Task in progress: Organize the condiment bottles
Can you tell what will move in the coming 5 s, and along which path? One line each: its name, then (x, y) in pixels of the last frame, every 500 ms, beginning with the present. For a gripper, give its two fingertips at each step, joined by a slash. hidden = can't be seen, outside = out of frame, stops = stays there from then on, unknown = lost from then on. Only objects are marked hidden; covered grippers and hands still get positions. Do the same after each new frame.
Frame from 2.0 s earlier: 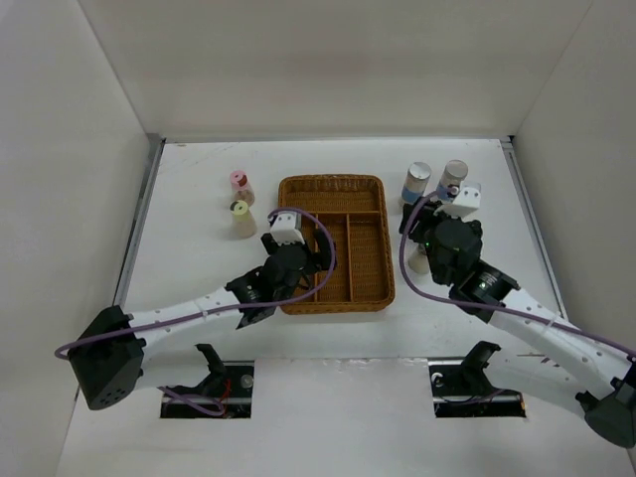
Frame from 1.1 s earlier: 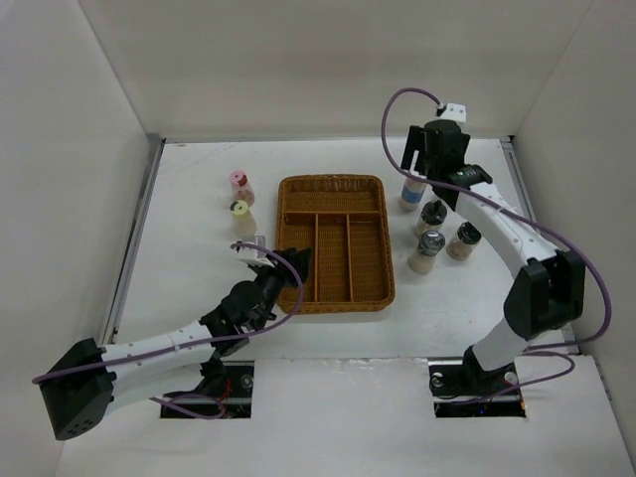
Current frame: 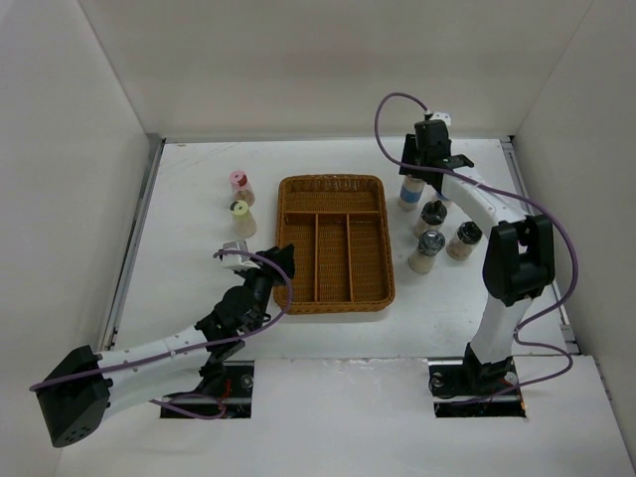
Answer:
blue-label silver-cap bottle: (415, 185) (395, 151) (310, 172) (305, 185) (303, 190) stops
blue-label silver-cap bottle: (450, 183) hidden (450, 183) (450, 183) (450, 183) (450, 183) (450, 183) (451, 181) (440, 168) (375, 157) (360, 183)
robot's left gripper: (277, 246)/(290, 244) (277, 246)/(290, 243) (276, 247)/(289, 245) (276, 248)/(289, 245) (276, 248)/(289, 245) (278, 250)/(293, 247) (282, 254)/(298, 252) stops
robot's right gripper: (409, 166)/(430, 169) (390, 131)/(414, 133) (301, 150)/(323, 146) (293, 176)/(313, 172) (289, 181)/(317, 175) (417, 137)/(442, 143) (444, 164)/(476, 174) (447, 172)/(466, 178) (446, 150)/(468, 155) (362, 150)/(385, 149) (352, 171)/(373, 169)

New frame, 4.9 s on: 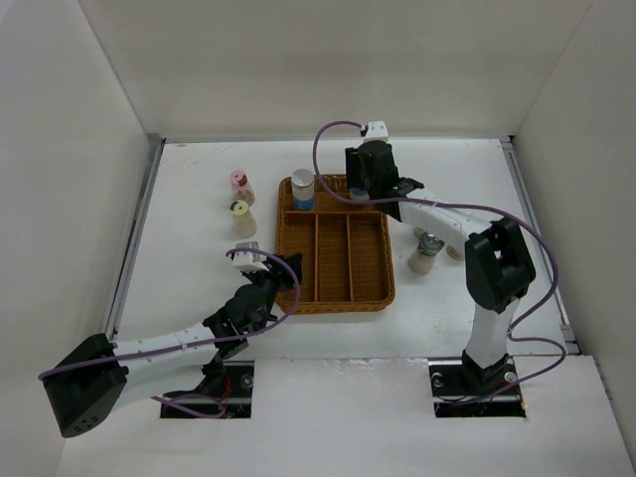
clear-top grinder bottle: (426, 251) (426, 251) (426, 251) (426, 251) (426, 251) (399, 239) (353, 216) (334, 220) stops
robot's right gripper: (352, 171)/(374, 168) (352, 177)/(373, 175) (354, 162)/(384, 162) (410, 202)/(440, 207) (417, 233)/(451, 239) (421, 233)/(446, 237) (357, 194)/(382, 194) (322, 204)/(345, 201) (316, 207)/(342, 203) (338, 196)/(362, 195) (421, 209)/(450, 217)

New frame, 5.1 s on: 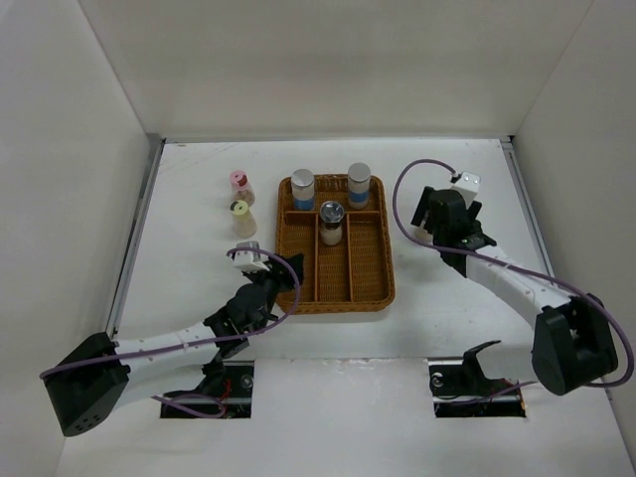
black-cap pale spice bottle: (430, 220) (430, 220) (391, 211) (338, 240) (333, 252) (333, 246) stops
robot's right gripper: (424, 211)/(453, 220) (424, 209)/(446, 214) (393, 200)/(418, 202) (328, 235)/(351, 229) (320, 246)/(343, 239) (320, 240)/(344, 235) (341, 233)/(369, 229) (457, 223)/(487, 240) (461, 224)/(489, 240) (448, 221)/(471, 232) (358, 248)/(384, 244)

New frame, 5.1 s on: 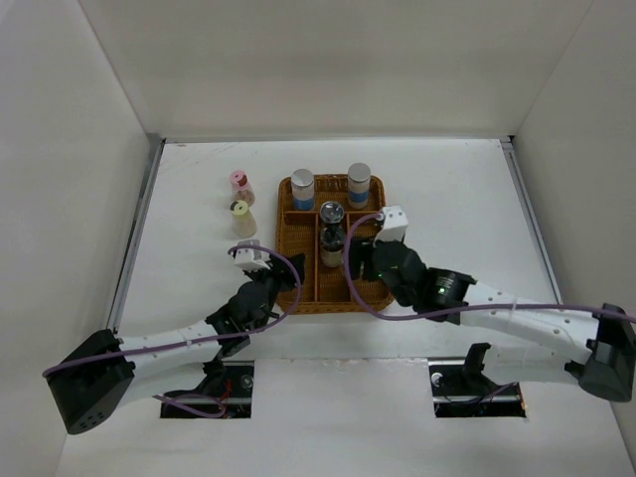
robot's left gripper: (285, 256)/(302, 253) (284, 255)/(301, 252) (267, 251)/(288, 244) (236, 234)/(264, 219) (221, 206)/(251, 190) (225, 219)/(249, 210) (231, 211)/(248, 205) (238, 198)/(256, 192) (279, 207)/(297, 205) (290, 216)/(308, 215) (282, 221)/(312, 218)
robot's right gripper: (346, 253)/(372, 247) (320, 269)/(344, 261) (316, 278)/(347, 266) (385, 216)/(390, 216) (383, 234)/(408, 236) (379, 233)/(403, 235) stops

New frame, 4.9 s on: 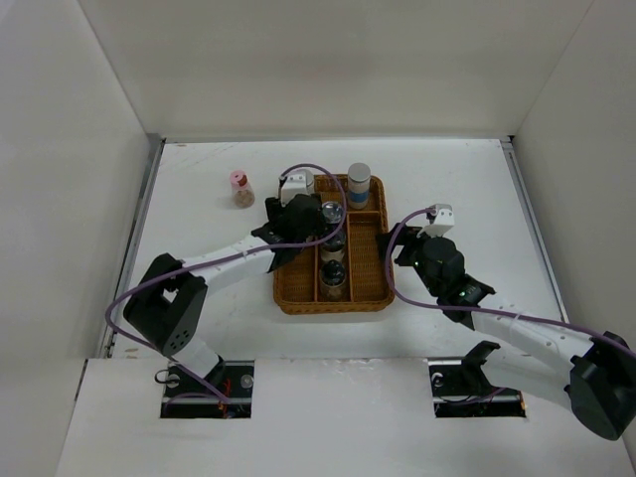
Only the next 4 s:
pink-cap bottle: (241, 188) hidden hidden hidden hidden hidden hidden (299, 266) (299, 266)
robot's left gripper: (286, 220)/(314, 218) (246, 198)/(269, 188) (227, 182)/(251, 170) (231, 181)/(250, 173) (242, 195)/(258, 189) (251, 208)/(270, 203) (282, 241)/(301, 242) (284, 252)/(313, 255) (253, 238)/(291, 232)
robot's right gripper: (377, 235)/(403, 236) (376, 235)/(402, 236) (376, 235)/(402, 236) (375, 236)/(402, 237) (375, 236)/(402, 237) (376, 235)/(403, 235) (383, 231)/(410, 233) (430, 212)/(431, 213) (432, 209)/(448, 216)

